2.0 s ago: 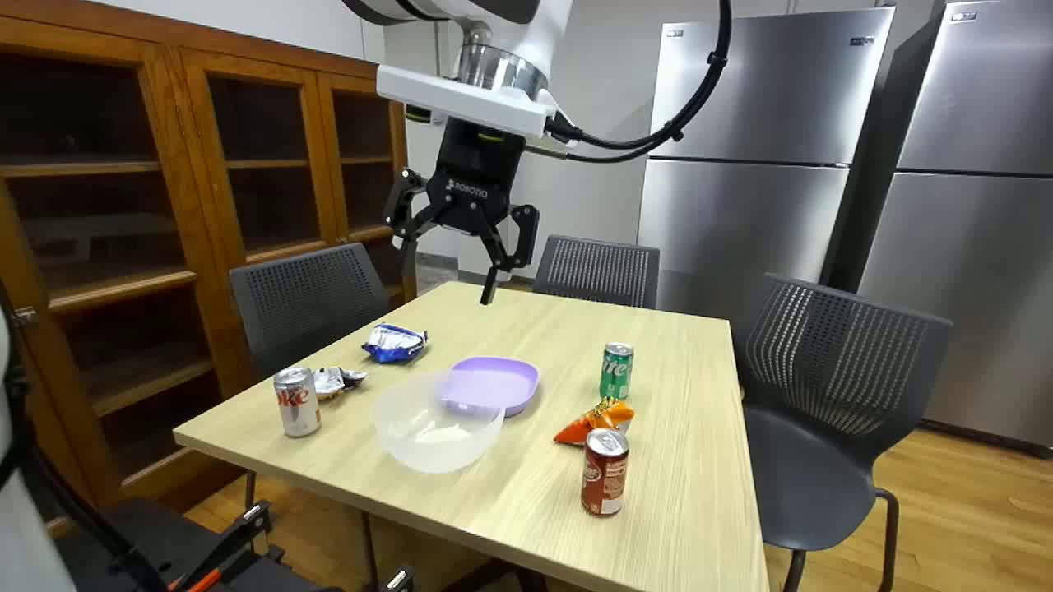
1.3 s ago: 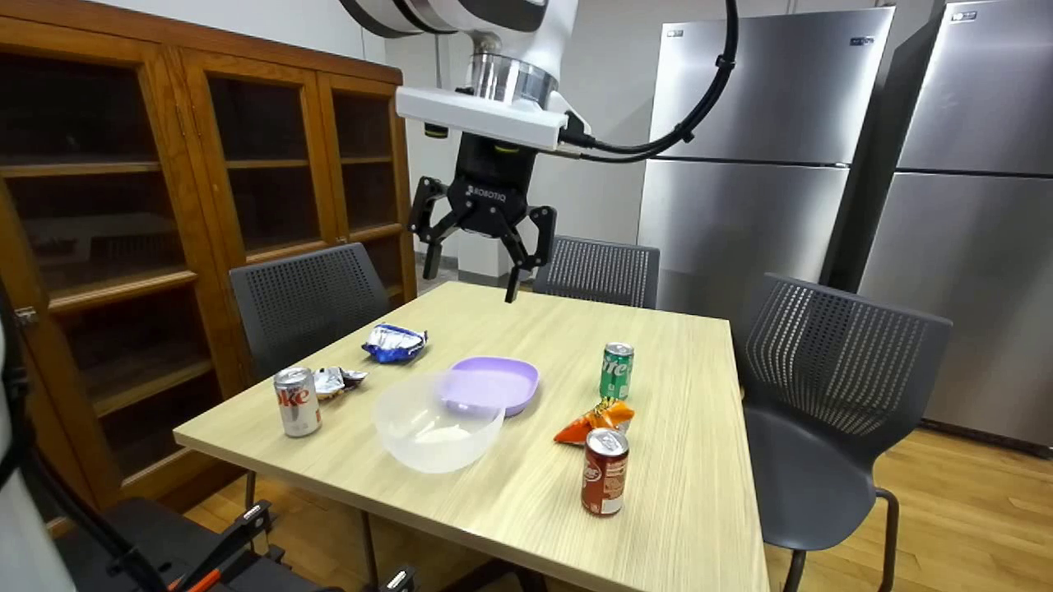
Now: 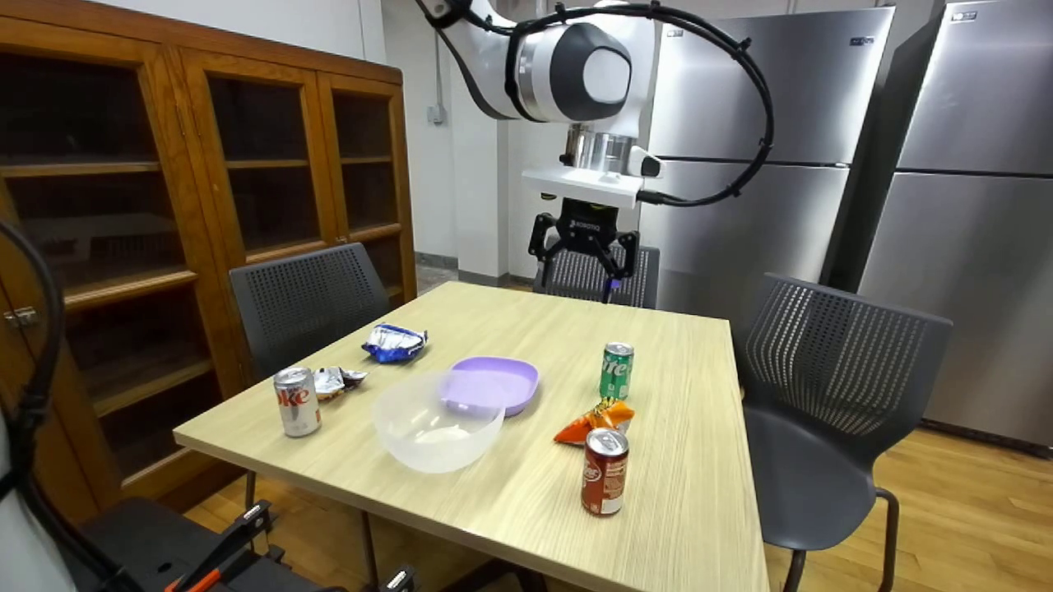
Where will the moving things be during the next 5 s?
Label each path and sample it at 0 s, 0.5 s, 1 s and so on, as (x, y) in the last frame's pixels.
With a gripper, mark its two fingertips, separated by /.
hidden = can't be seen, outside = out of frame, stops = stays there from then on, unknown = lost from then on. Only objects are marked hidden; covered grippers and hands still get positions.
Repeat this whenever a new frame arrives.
green Sprite can: (615, 372) (615, 372) (615, 372) (615, 372) (615, 372) (616, 372) (616, 372) (616, 371) (610, 360) (592, 346) (558, 344)
gripper: (606, 303)/(549, 289) (613, 299)/(559, 287) (614, 319)/(560, 307) (625, 343)/(574, 333) (636, 355)/(587, 345) (643, 355)/(597, 346) (645, 356)/(600, 349) (637, 359)/(607, 355) (630, 350)/(601, 346) (613, 333)/(583, 329) (576, 330)/(546, 327)

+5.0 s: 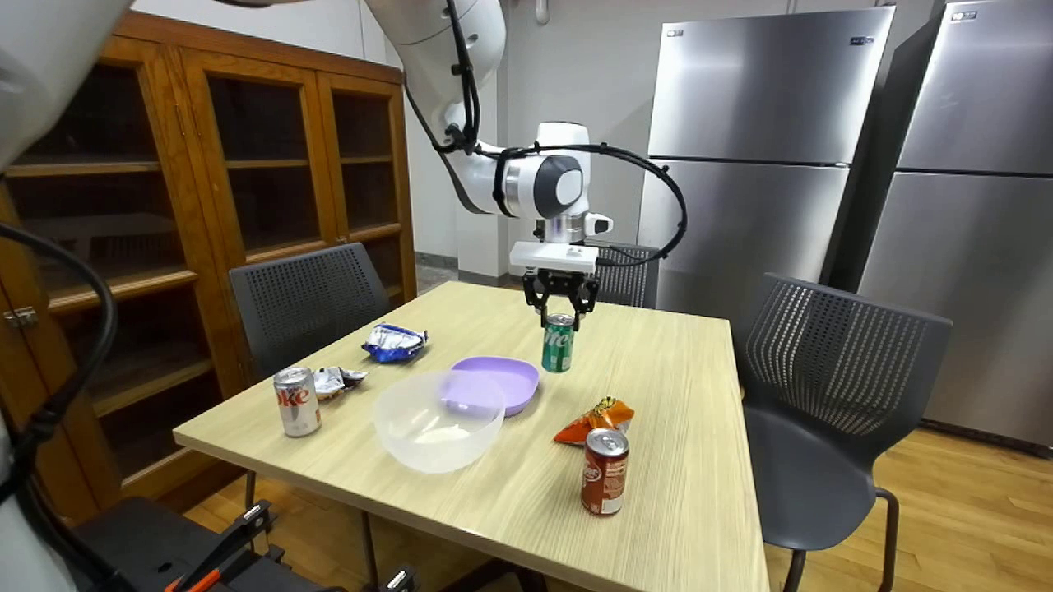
green Sprite can: (558, 344) (522, 348) (509, 349) (509, 352) (512, 356) stops
gripper: (576, 330)/(546, 327) (540, 335)/(511, 332) (526, 334)/(497, 332) (525, 337)/(496, 336) (526, 341)/(497, 340) (537, 328)/(494, 327) (548, 313)/(504, 312) (552, 316)/(507, 314) (588, 330)/(542, 328) (614, 348)/(568, 342) (622, 373)/(576, 362)

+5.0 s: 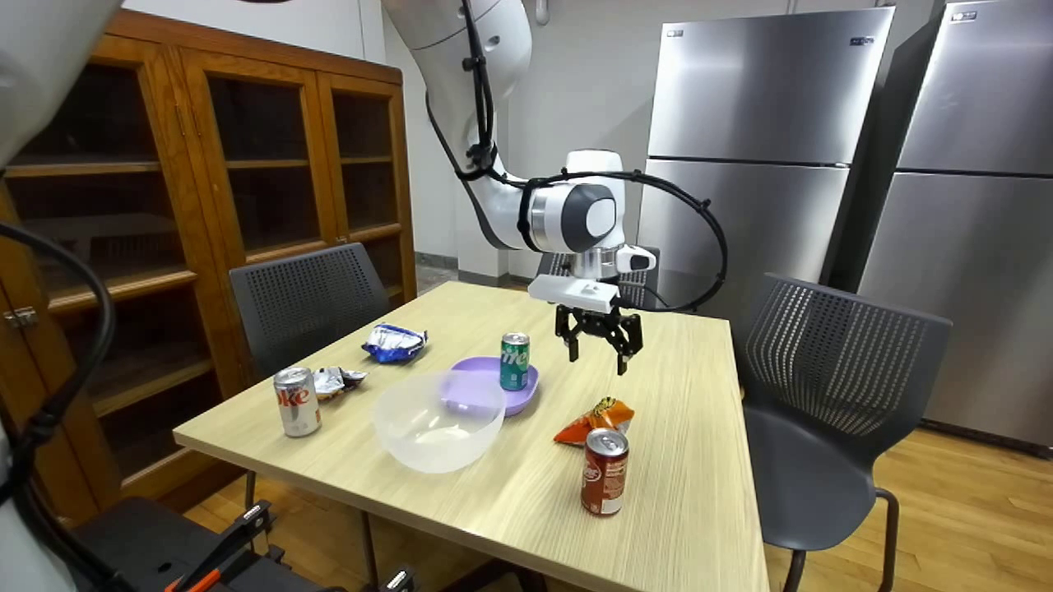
orange snack bag: (596, 423) (596, 423) (596, 423) (594, 422) (588, 416) (591, 400) (582, 374) (563, 361) (540, 358) (508, 364) (476, 371)
gripper: (622, 373)/(576, 362) (614, 397)/(569, 382) (612, 409)/(569, 393) (599, 413)/(580, 405) (591, 410)/(590, 410) (594, 392)/(593, 392) (588, 364)/(587, 364) (563, 350)/(563, 350) (545, 344)/(545, 344) (513, 352)/(512, 352) (476, 357)/(475, 357)

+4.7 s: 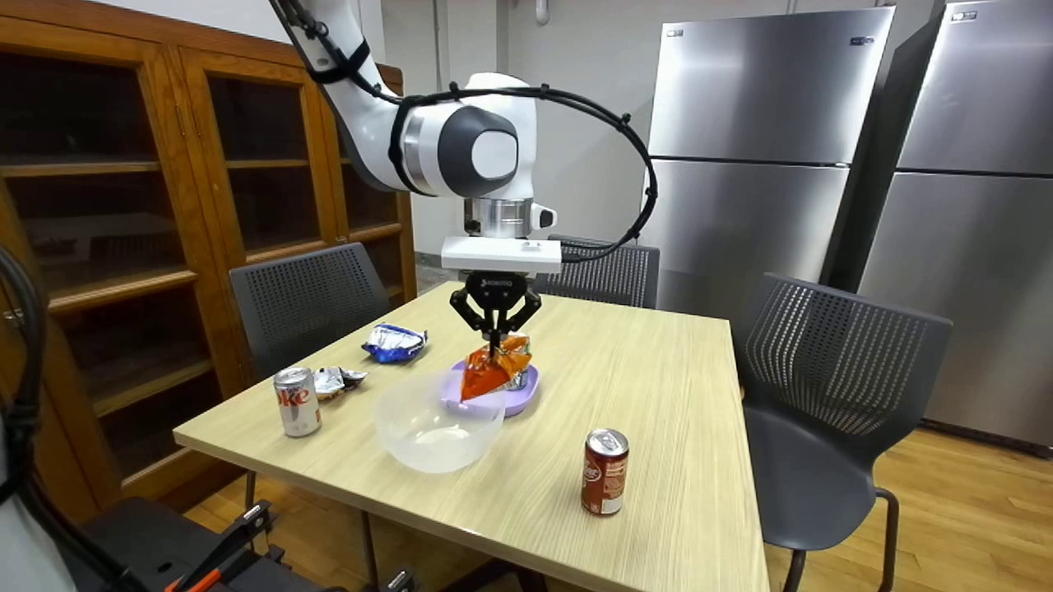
orange snack bag: (494, 367) (461, 374) (459, 390) (459, 407) (459, 419) stops
gripper: (496, 355)/(495, 355) (462, 361)/(461, 361) (452, 381)/(451, 381) (461, 393)/(454, 393) (478, 378)/(440, 380) (508, 341)/(453, 344) (544, 342)/(488, 343) (574, 351)/(517, 348) (575, 352)/(518, 349) (579, 351)/(523, 349) (607, 365)/(549, 362)

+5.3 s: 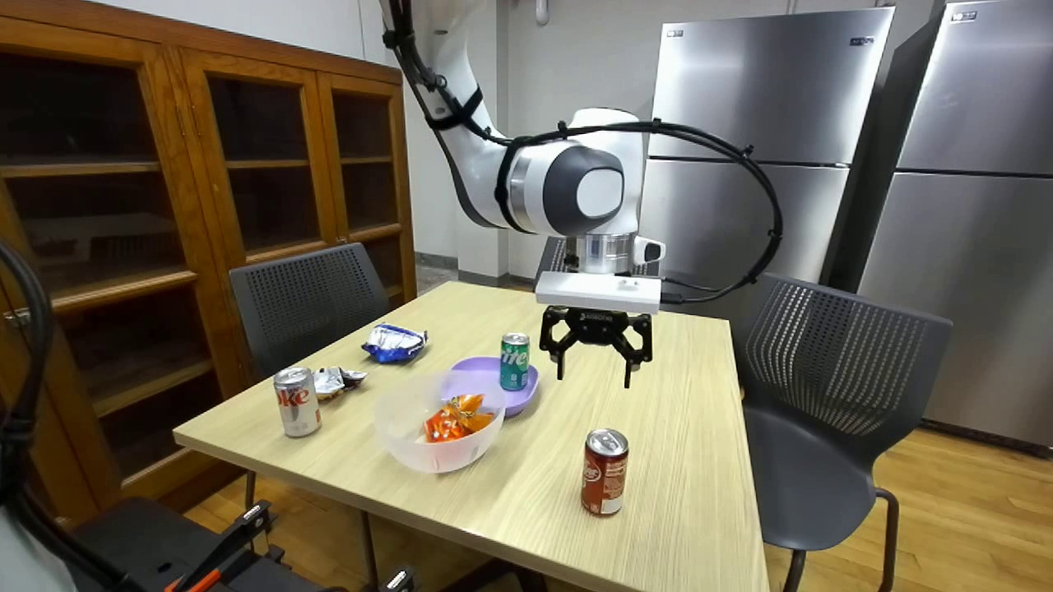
dark red Dr Pepper can: (604, 472) (604, 472) (603, 468) (603, 459) (598, 446) (564, 396) (530, 347) (505, 327) (482, 319) (476, 324) (475, 336)
gripper: (625, 386)/(564, 380) (636, 424)/(573, 414) (642, 455)/(578, 442) (629, 467)/(586, 458) (623, 436)/(581, 430) (591, 368)/(553, 366) (553, 330)/(517, 331) (516, 311)/(482, 314) (496, 305)/(464, 309) (492, 313)/(461, 317) (491, 325)/(462, 330)

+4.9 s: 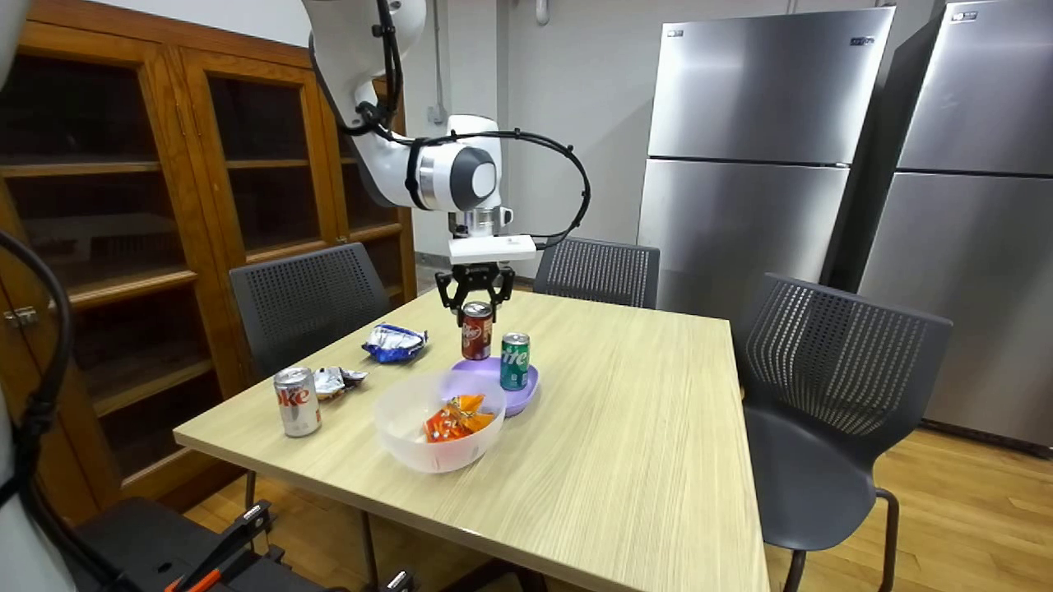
dark red Dr Pepper can: (476, 332) (474, 346) stops
gripper: (491, 321)/(462, 325) (488, 335)/(461, 341) (490, 338)/(464, 345) (499, 331)/(462, 340) (502, 310)/(464, 320) (495, 292)/(455, 304) (490, 290)/(448, 302) (480, 295)/(439, 307) (444, 297)/(405, 310) (426, 300)/(390, 315) (417, 305)/(388, 321)

